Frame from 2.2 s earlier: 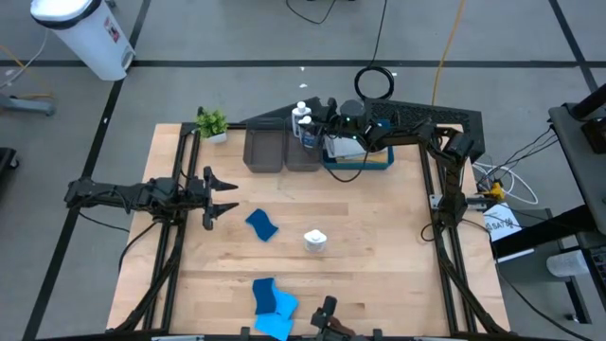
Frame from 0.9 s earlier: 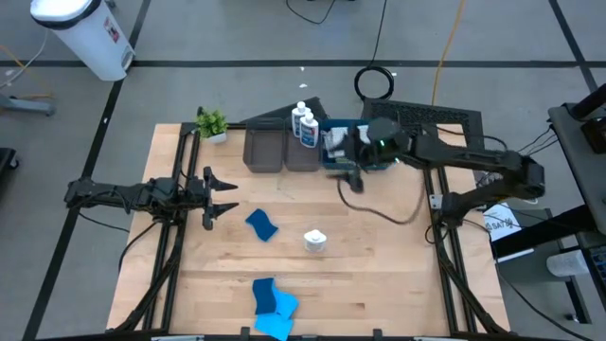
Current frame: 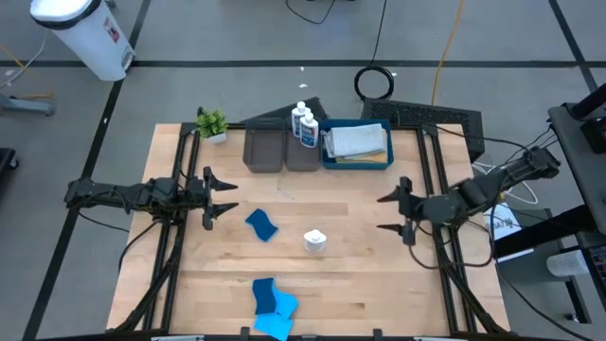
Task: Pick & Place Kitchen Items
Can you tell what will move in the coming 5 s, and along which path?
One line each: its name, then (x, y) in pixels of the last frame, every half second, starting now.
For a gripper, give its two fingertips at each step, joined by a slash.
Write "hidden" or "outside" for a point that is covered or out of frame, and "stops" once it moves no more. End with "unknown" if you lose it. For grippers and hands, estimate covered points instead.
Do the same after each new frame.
robot's right gripper: (378, 223)/(378, 202) (376, 233)/(372, 212) (364, 237)/(362, 216) (348, 244)/(346, 222) (336, 249)/(334, 226) (328, 242)/(327, 221) (321, 241)/(321, 220) (321, 241)/(321, 219) (311, 247)/(311, 226) (306, 246)/(307, 224) (306, 244)/(307, 226)

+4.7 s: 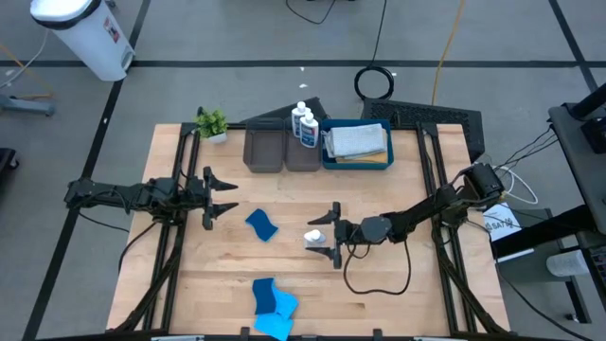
white bottle: (315, 241) (315, 241) (315, 241) (315, 241) (315, 241) (315, 241) (315, 241) (315, 241) (315, 240) (307, 235) (294, 214)
robot's right gripper: (306, 246)/(307, 224) (306, 242)/(307, 227) (306, 240)/(307, 230) (307, 238)/(307, 232) (307, 238)/(307, 232) (307, 238)/(307, 232) (307, 238)/(307, 232) (307, 238)/(307, 232) (307, 238)/(307, 232) (303, 230)/(303, 224) (283, 209)/(284, 203)

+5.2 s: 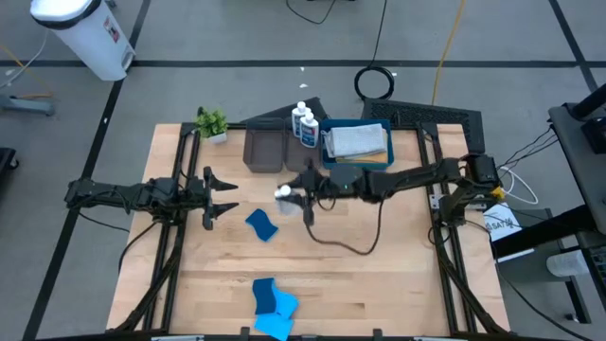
white bottle: (287, 200) (294, 161) (300, 145) stops
robot's right gripper: (278, 194)/(278, 188) (286, 151)/(287, 145) (294, 131)/(296, 126) (298, 128)/(300, 123) (295, 130)/(298, 126) (294, 134)/(297, 129) (293, 136)/(298, 128) (294, 137)/(300, 124) (316, 176)/(318, 160) (371, 211)/(368, 196) (374, 217)/(372, 207)

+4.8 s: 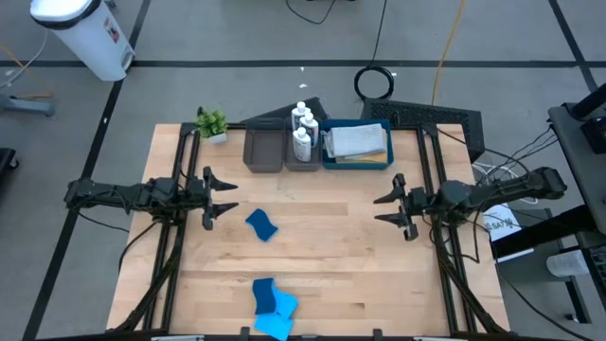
wavy blue sponge: (261, 224) (261, 224) (261, 224) (262, 224) (263, 224) (267, 224) (269, 223) (269, 223) (269, 222) (270, 220) (273, 216)
robot's left gripper: (238, 188)/(239, 204) (238, 187)/(238, 202) (237, 184)/(236, 198) (253, 201)/(253, 216) (263, 216)/(263, 231) (265, 211)/(272, 223) (276, 213)/(275, 229) (268, 212)/(269, 227) (267, 210)/(267, 229) (268, 209)/(269, 227) (270, 213)/(270, 217)
robot's right gripper: (376, 214)/(373, 202) (374, 221)/(371, 212) (376, 228)/(373, 221) stops

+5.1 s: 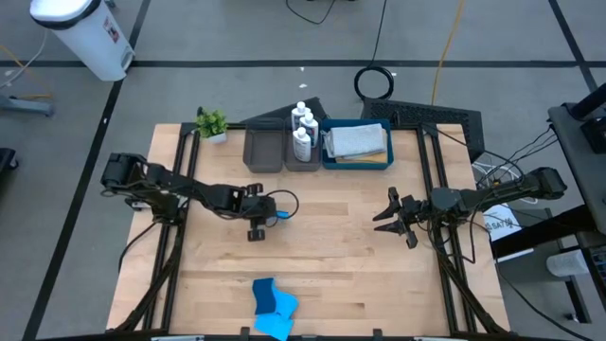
wavy blue sponge: (274, 214) (275, 191) (264, 148) (259, 131) (259, 136) (260, 143) (261, 150) (262, 154) stops
robot's left gripper: (270, 213)/(270, 215) (268, 193)/(269, 195) (258, 150)/(259, 152) (258, 137)/(260, 138) (258, 143)/(260, 143) (257, 146)/(259, 146) (254, 146)/(262, 147) (263, 147)/(272, 150) (280, 161)/(284, 168) (281, 215)/(278, 226) (280, 289)/(273, 301)

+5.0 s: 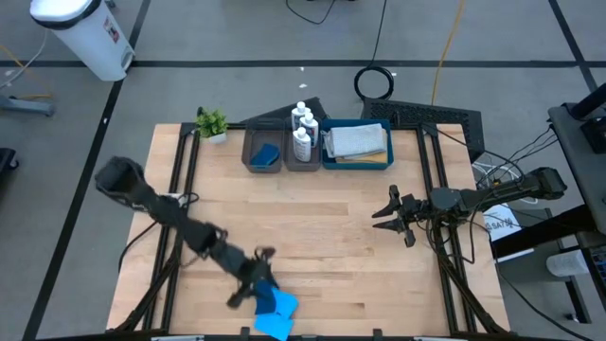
wavy blue sponge: (264, 296) (273, 286) (272, 242) (271, 240) (271, 240) (271, 240) (270, 240) (272, 237) (276, 220) (269, 185) (259, 151)
wavy light blue sponge: (281, 301) (288, 287) (284, 236) (284, 236) (284, 236) (284, 236) (284, 236) (287, 233) (290, 224) stops
rectangular blue sponge: (274, 325) (283, 310) (288, 290) stops
robot's left gripper: (280, 289)/(273, 301) (280, 287)/(277, 299) (284, 235)/(285, 246) (271, 227)/(275, 241) (253, 217)/(262, 230) (260, 227)/(266, 237) (260, 230)/(264, 236) (263, 228)/(263, 229) (266, 216)/(266, 216) (258, 185)/(258, 185) (246, 153)/(246, 153)

